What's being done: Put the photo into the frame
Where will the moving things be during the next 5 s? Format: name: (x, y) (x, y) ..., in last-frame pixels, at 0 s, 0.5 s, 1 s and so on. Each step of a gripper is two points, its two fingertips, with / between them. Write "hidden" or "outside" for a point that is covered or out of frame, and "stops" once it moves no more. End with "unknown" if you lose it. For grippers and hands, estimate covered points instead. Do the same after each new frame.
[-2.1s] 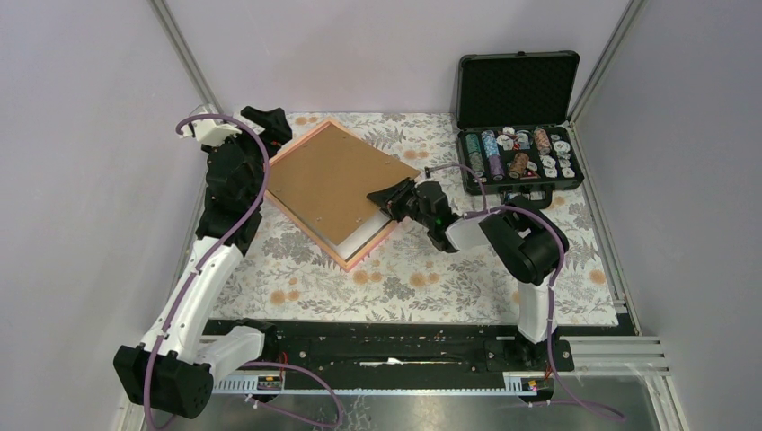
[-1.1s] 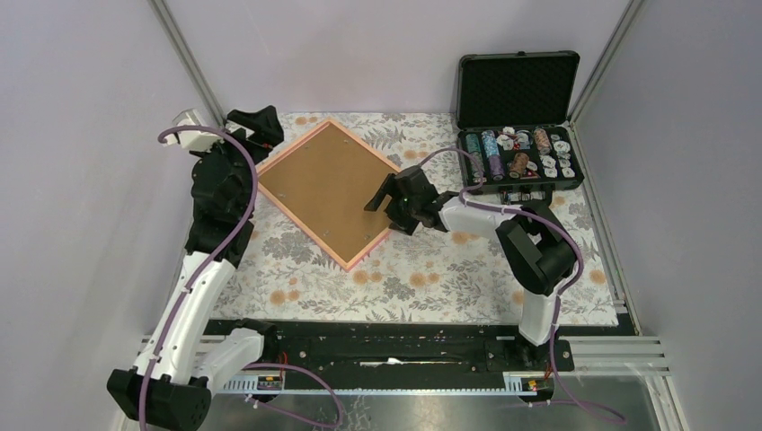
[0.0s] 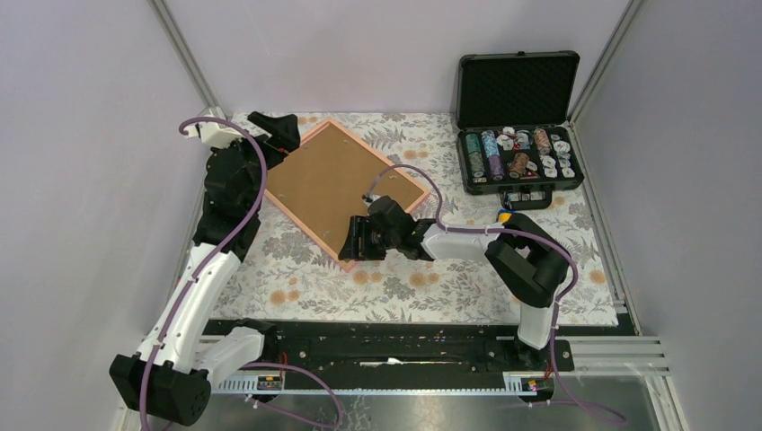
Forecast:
wooden picture frame: (342, 192) (339, 188) (338, 185) (339, 185) (340, 186) (341, 186) (336, 190) (338, 210) (341, 227) stops
brown backing board: (342, 192) (339, 188) (338, 185) (339, 185) (340, 186) (341, 186) (336, 190) (338, 210) (341, 227) stops
robot's right gripper: (340, 257)/(354, 257) (331, 251)/(346, 252) (328, 243)/(348, 240) (331, 245)/(354, 239) (342, 235)/(370, 239) (355, 233)/(373, 240) (367, 239)/(374, 242) (407, 249)/(413, 249) (403, 245)/(421, 243) (404, 239)/(418, 237) (406, 245)/(426, 241)

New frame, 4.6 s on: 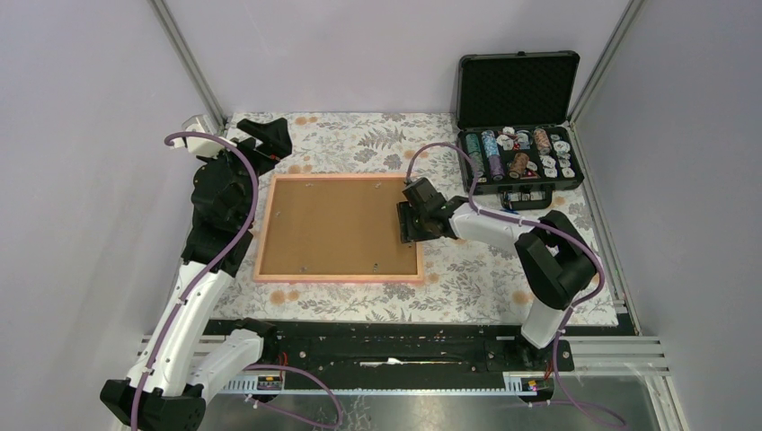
wooden picture frame: (341, 227) (341, 227) (341, 227) (340, 231) (339, 235) (339, 235) (339, 235) (334, 241) (347, 235) stops
brown backing board: (341, 227) (341, 227) (341, 227) (340, 231) (339, 235) (339, 235) (339, 235) (334, 241) (347, 235) stops
robot's right gripper: (403, 239)/(419, 237) (408, 249)/(431, 245) (407, 247)/(422, 244) (418, 238)/(418, 238) (412, 240)/(440, 235) (409, 252)/(432, 270) (409, 269)/(421, 282) (420, 251)/(423, 255) (428, 201)/(432, 202) (403, 207)/(430, 204) (403, 219)/(425, 215)

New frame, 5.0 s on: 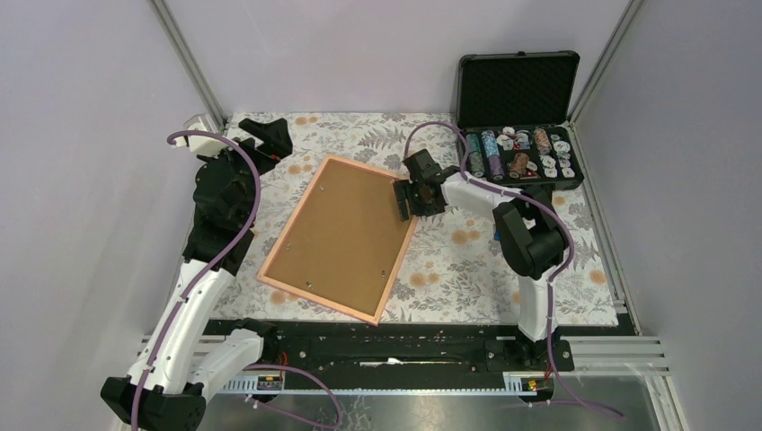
robot's right gripper: (403, 219)/(425, 215) (407, 214)/(420, 212) (408, 209)/(414, 209) (400, 208)/(423, 207) (403, 209)/(424, 209) (400, 236)/(420, 233) (406, 220)/(413, 219) (397, 233)/(422, 225) (399, 254)/(423, 245) (404, 251)/(414, 248) (405, 250)/(413, 247)

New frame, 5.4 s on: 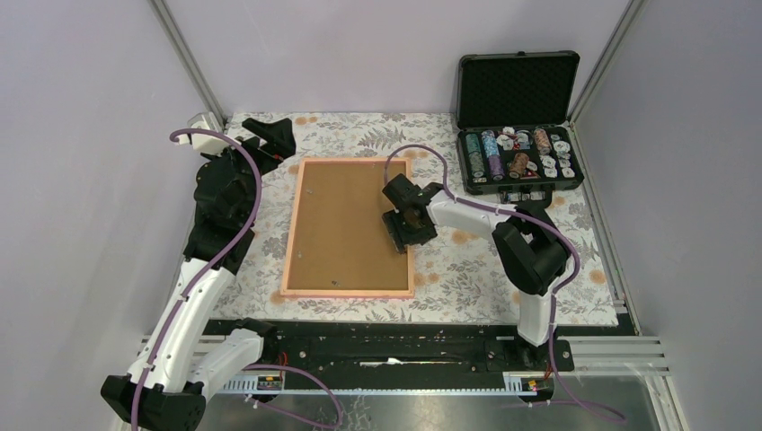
robot's left gripper: (258, 136)/(287, 119) (258, 135)/(286, 118) (259, 134)/(287, 118) (264, 134)/(293, 118) (270, 133)/(297, 119) (272, 132)/(299, 118) stops
robot's right gripper: (401, 251)/(420, 244) (408, 258)/(417, 254) (415, 227)/(415, 227) (406, 209)/(427, 199) (408, 249)/(432, 262) (412, 247)/(419, 253) (427, 213)/(430, 214) (415, 215)/(441, 216) (402, 236)/(426, 236) (413, 236)/(419, 236) (410, 237)/(432, 234)

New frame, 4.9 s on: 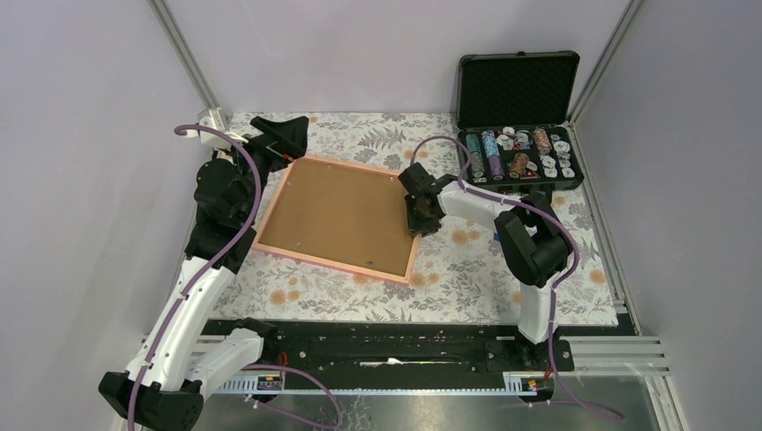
wooden picture frame: (346, 217) (346, 217) (342, 214) (340, 212) (341, 211) (341, 211) (341, 212) (355, 231) (364, 242) stops
brown backing board: (346, 217) (346, 217) (342, 214) (340, 212) (341, 211) (341, 211) (341, 212) (355, 231) (364, 242) stops
robot's right gripper: (413, 236)/(422, 235) (408, 252)/(428, 251) (419, 226)/(419, 226) (418, 204)/(438, 198) (400, 220)/(428, 226) (397, 231)/(417, 250) (410, 234)/(414, 238) (435, 207)/(435, 208) (426, 207)/(443, 209) (424, 215)/(440, 215) (426, 216)/(435, 216)

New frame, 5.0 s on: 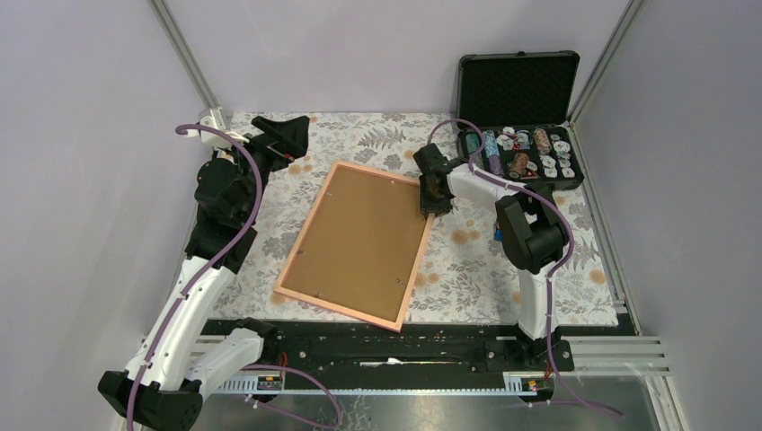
robot's right gripper: (426, 216)/(435, 216) (423, 213)/(430, 213) (411, 243)/(428, 240) (416, 226)/(418, 226) (413, 228)/(433, 222) (414, 256)/(436, 245) (415, 248)/(431, 241) (423, 243)/(428, 241) (408, 236)/(432, 229) (423, 255)/(449, 264) (428, 278)/(447, 294)

